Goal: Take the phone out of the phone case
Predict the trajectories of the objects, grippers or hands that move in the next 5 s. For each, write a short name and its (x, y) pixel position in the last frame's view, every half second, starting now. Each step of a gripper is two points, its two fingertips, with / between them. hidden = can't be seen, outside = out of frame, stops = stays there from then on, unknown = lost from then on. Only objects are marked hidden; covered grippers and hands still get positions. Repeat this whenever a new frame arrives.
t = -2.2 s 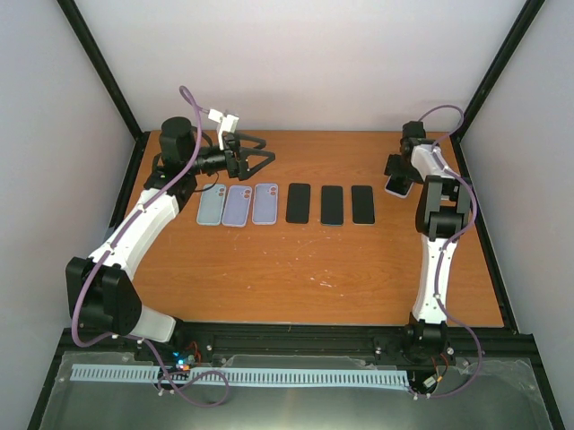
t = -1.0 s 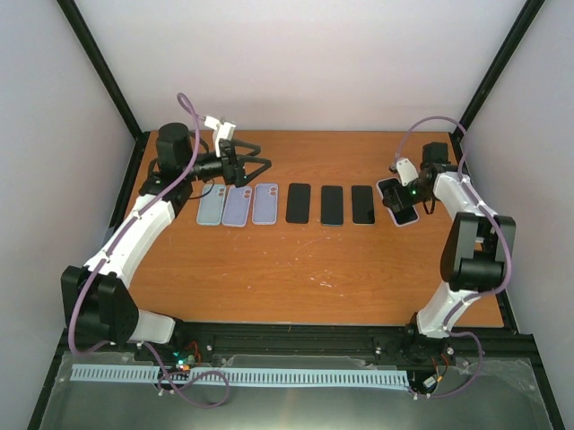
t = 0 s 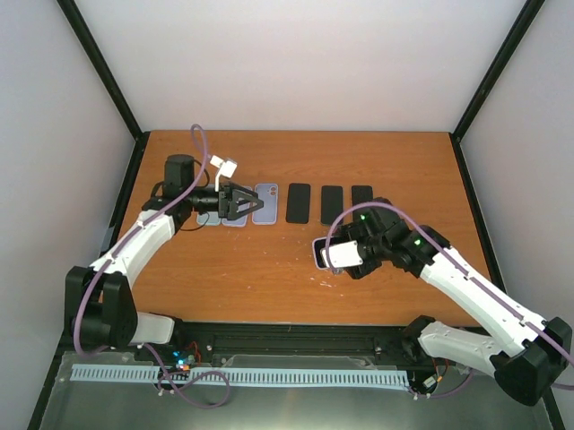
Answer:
black smartphone: (339, 253) (331, 257) (324, 262) (322, 260) (321, 259) (314, 240) (302, 213) (282, 203) (277, 198) (274, 197) (274, 188)
lavender phone case: (339, 253) (331, 257) (324, 262) (322, 260) (321, 259) (314, 240) (302, 213) (282, 203) (277, 198) (274, 197) (274, 188)
robot's left gripper: (258, 197)/(263, 204) (279, 221)/(281, 228) (299, 240)/(301, 248) (305, 248)/(307, 255) (307, 254)/(307, 256) (303, 247)/(304, 249) (281, 217)/(282, 219) (259, 212)/(260, 215) (254, 210)/(256, 213) (254, 209)/(255, 211) (256, 205)/(257, 206)
robot's right gripper: (344, 264)/(335, 235) (341, 271)/(325, 247) (337, 270)/(318, 248) (334, 266)/(315, 245) (334, 264)/(315, 243) (337, 260)/(319, 229) (342, 241)/(339, 203) (349, 216)/(361, 176) (350, 198)/(372, 160) (342, 177)/(368, 147) (323, 188)/(338, 171)

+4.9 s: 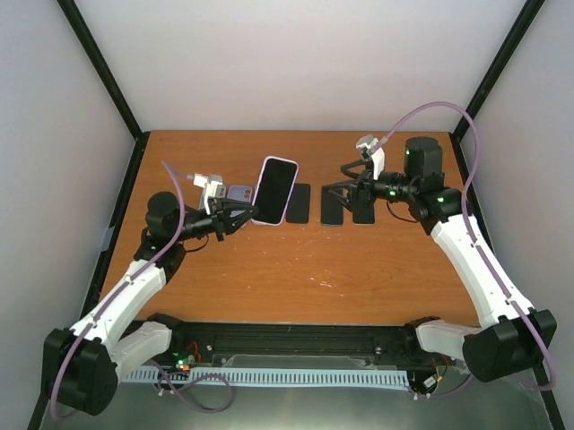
black smartphone: (274, 190) (274, 182) (275, 178) (277, 173) (278, 172) (279, 174) (292, 169) stops
lavender phone case: (274, 190) (274, 182) (275, 178) (277, 173) (278, 172) (279, 174) (292, 169) stops
robot's left gripper: (256, 206)/(257, 208) (253, 193)/(254, 194) (261, 194)/(261, 195) (261, 189)/(261, 190) (262, 189)/(262, 189) (264, 191)/(264, 191) (264, 191)/(265, 195) (269, 196)/(270, 200) stops
robot's right gripper: (325, 188)/(341, 170) (318, 189)/(326, 181) (313, 184)/(319, 180) (289, 174)/(294, 176) (282, 172)/(285, 173) (284, 172)/(284, 173) (298, 168)/(299, 169) stops

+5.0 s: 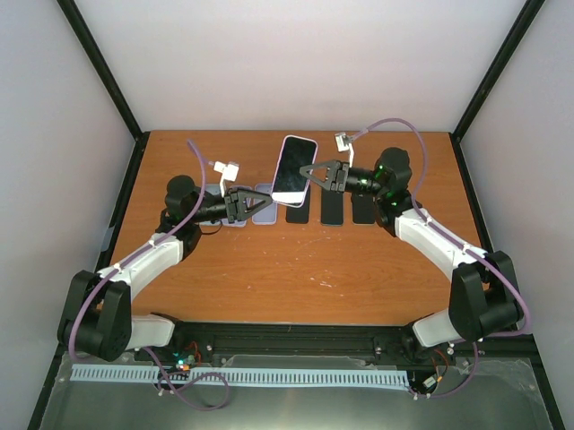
black smartphone: (294, 171) (293, 171) (289, 173) (283, 183) (280, 192) (273, 203) (271, 201) (271, 187) (265, 176) (262, 179) (262, 180)
lavender phone case: (294, 171) (293, 171) (289, 173) (283, 183) (280, 192) (273, 203) (271, 201) (271, 187) (265, 177) (261, 180) (261, 181)
robot's left gripper: (271, 198)/(272, 200) (271, 197)/(272, 199) (269, 198)/(270, 200) (270, 200)/(269, 203) (270, 202)/(268, 207) (271, 206)/(268, 212) (270, 208)/(269, 209) (270, 191)/(270, 191) (262, 183)/(262, 182) stops
robot's right gripper: (300, 171)/(300, 171) (298, 171)/(298, 171) (294, 173)/(294, 173) (288, 184)/(288, 184) (287, 195)/(286, 194) (278, 210)/(278, 209) (276, 209)/(276, 208) (277, 199)/(278, 197) (290, 183)/(301, 170) (267, 201)/(280, 177) (258, 204)/(268, 182)

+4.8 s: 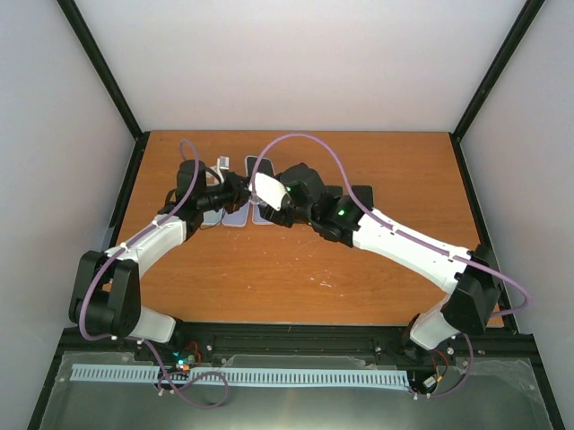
black smartphone: (262, 180) (261, 180) (259, 180) (255, 179) (258, 181) (265, 185) (273, 185) (296, 186) (310, 178) stops
lavender phone case: (261, 181) (260, 181) (258, 181) (254, 180) (255, 182) (257, 187) (249, 184) (238, 165) (197, 164) (182, 188) (177, 196)
robot's left gripper: (260, 185)/(261, 183) (260, 185)/(261, 183) (260, 184)/(261, 182) (256, 185)/(257, 183) (257, 186)/(257, 184) (261, 191)/(262, 189) (253, 191)/(254, 190) (240, 173)/(242, 172) (196, 170)/(197, 170) (176, 199)/(177, 198) (176, 204)/(177, 203)
robot's right gripper: (260, 204)/(271, 181) (258, 198)/(266, 179) (256, 194)/(263, 176) (251, 192)/(255, 179) (255, 186)/(256, 183) (264, 188)/(265, 185) (270, 186)/(271, 183) (294, 186)/(296, 183) (314, 178)/(316, 176) (318, 179)/(320, 176) (319, 180)/(321, 178)

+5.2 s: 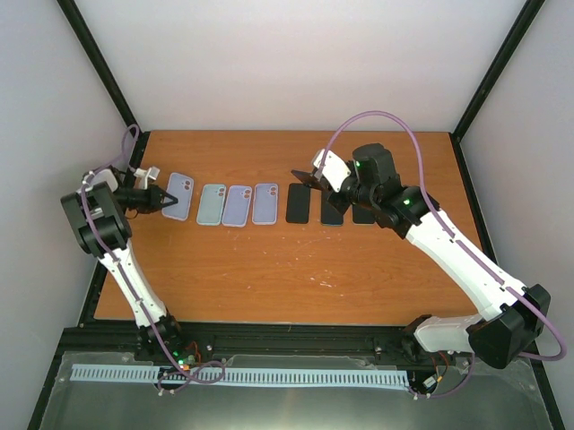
black smartphone: (313, 181) (314, 182) (314, 184) (315, 185) (315, 185) (315, 180) (319, 141) (287, 143) (266, 152) (260, 154) (258, 157)
robot's left gripper: (175, 203)/(177, 202) (178, 208)/(179, 207) (179, 208)/(180, 207) (181, 209)/(182, 208) (174, 211)/(185, 207) (151, 201)/(177, 194) (147, 140)/(170, 133) (183, 132)/(188, 121) (220, 140)/(221, 129) (245, 146)/(245, 141) (246, 150)/(246, 149)
robot's right gripper: (319, 180)/(320, 178) (319, 181)/(321, 178) (320, 184)/(321, 181) (320, 184)/(322, 182) (320, 184)/(321, 182) (320, 182)/(322, 180) (320, 145)/(321, 142) (284, 147)/(285, 145) (255, 168)/(255, 166) (254, 173)/(254, 171) (256, 180)/(255, 177)

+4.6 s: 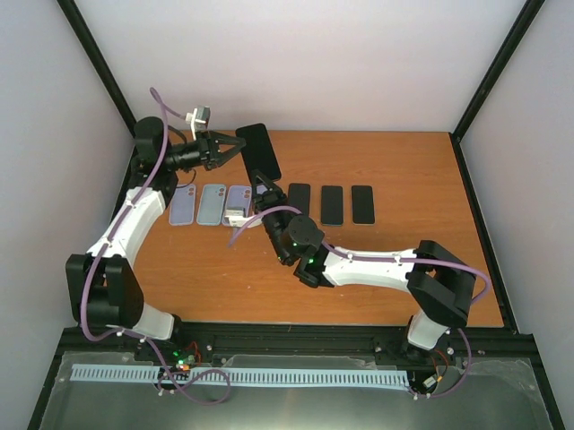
black smartphone: (258, 154) (258, 158) (250, 156) (253, 159) (261, 169) (264, 170) (266, 170) (293, 168) (344, 175) (384, 189) (392, 195)
robot's left gripper: (245, 146)/(245, 143) (245, 150)/(245, 149) (237, 146)/(237, 145) (240, 149)/(240, 149) (249, 158)/(249, 158) (252, 158)/(252, 159) (254, 158)/(254, 158) (253, 150)/(256, 152) stops
robot's right gripper: (255, 173)/(255, 172) (256, 181)/(255, 174) (267, 196)/(276, 166) (289, 183)/(311, 156) (289, 177)/(301, 169) (276, 179)/(282, 175) (274, 177)/(274, 177) (298, 174)/(298, 174) (349, 179)/(350, 179) (392, 197)/(393, 198) (397, 199)/(398, 200)

